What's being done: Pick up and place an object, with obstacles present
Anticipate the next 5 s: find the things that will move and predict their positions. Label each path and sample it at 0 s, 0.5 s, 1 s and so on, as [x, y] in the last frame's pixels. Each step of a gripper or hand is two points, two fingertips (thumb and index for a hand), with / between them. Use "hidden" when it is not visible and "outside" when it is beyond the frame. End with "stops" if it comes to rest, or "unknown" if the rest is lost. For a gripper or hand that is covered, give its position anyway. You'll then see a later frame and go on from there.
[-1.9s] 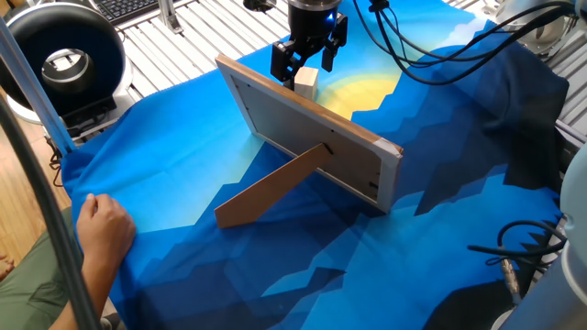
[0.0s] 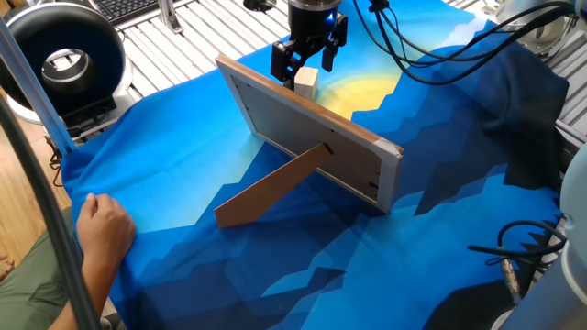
wooden cube: [304, 85] [304, 85] [304, 85] [304, 85] [304, 85] [304, 85] [304, 85] [304, 85] [304, 83] [301, 77] [314, 70]
human hand: [91, 195]/[102, 197] [91, 195]/[102, 197] [91, 195]/[102, 197] [91, 195]/[102, 197] [91, 195]/[102, 197] [91, 195]/[102, 197] [91, 195]/[102, 197] [112, 164]/[127, 161] [222, 106]/[234, 113] [278, 79]/[297, 91] [296, 69]/[319, 85]
gripper: [285, 89]/[320, 69] [285, 89]/[320, 69] [285, 89]/[320, 69] [300, 78]/[301, 78] [298, 73]/[298, 73] [294, 78]/[295, 77] [301, 72]/[302, 72] [302, 78]/[303, 77] [299, 75]/[309, 68] [316, 55]/[324, 46] [319, 52]/[328, 40]

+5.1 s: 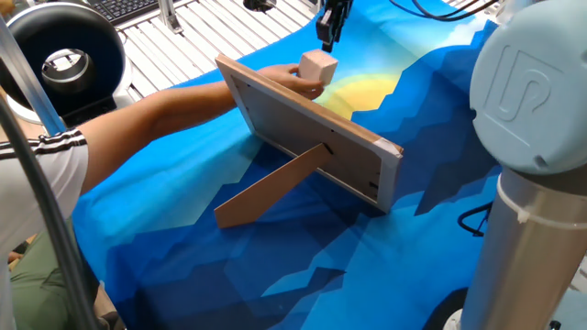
wooden cube: [317, 69] [326, 60] [328, 60] [329, 60] [327, 41] [326, 37] [327, 35] [327, 25] [316, 21] [299, 19] [299, 11]
human hand: [299, 68]/[322, 84] [306, 60]/[335, 82] [310, 60]/[337, 82] [311, 60]/[338, 81] [308, 42]/[337, 60] [297, 45]/[324, 60] [248, 75]/[266, 72] [72, 192]/[84, 191] [99, 193]/[110, 193] stops
gripper: [319, 52]/[328, 39] [323, 50]/[335, 33] [332, 49]/[345, 31] [323, 51]/[338, 31] [312, 52]/[327, 34] [318, 43]/[318, 43] [319, 40]/[319, 39] [318, 28]/[318, 28] [305, 26]/[305, 26] [291, 26]/[291, 25] [291, 15]/[291, 14]

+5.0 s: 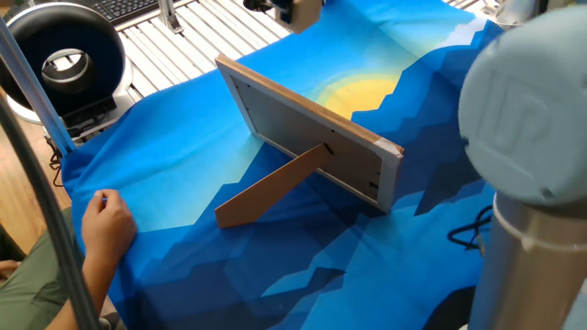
wooden cube: [299, 11] [269, 16] [248, 18] [228, 16] [199, 41] [193, 57] [191, 75] [190, 93] [188, 113] [186, 146] [184, 159]
human hand: [98, 192]/[109, 193] [98, 192]/[109, 193] [98, 192]/[109, 193] [98, 192]/[109, 193] [100, 192]/[111, 192] [114, 192]/[122, 190] [135, 192]/[141, 188] [156, 192]/[159, 185] [164, 186]/[170, 181] [163, 172]/[179, 173] [157, 155]/[202, 147]
gripper: [289, 14]/[289, 14] [260, 18]/[261, 17] [239, 20]/[239, 20] [218, 17]/[219, 17] [189, 44]/[190, 43] [174, 68]/[175, 68] [172, 87]/[172, 87] [168, 105]/[188, 91] [168, 112]/[195, 89] [168, 114]/[194, 90] [171, 98]/[194, 79]

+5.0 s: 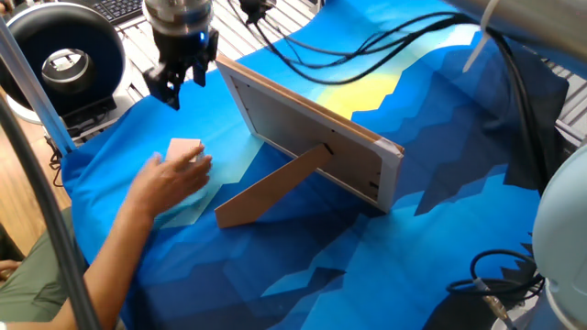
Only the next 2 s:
human hand: [157, 155]/[202, 147] [162, 167]/[203, 156] [162, 167]/[203, 156] [93, 182]/[125, 173] [6, 202]/[28, 194]
gripper: [170, 101]/[193, 81] [187, 61]/[207, 44] [230, 25]/[244, 15] [269, 22]/[272, 21] [276, 30]/[277, 30]

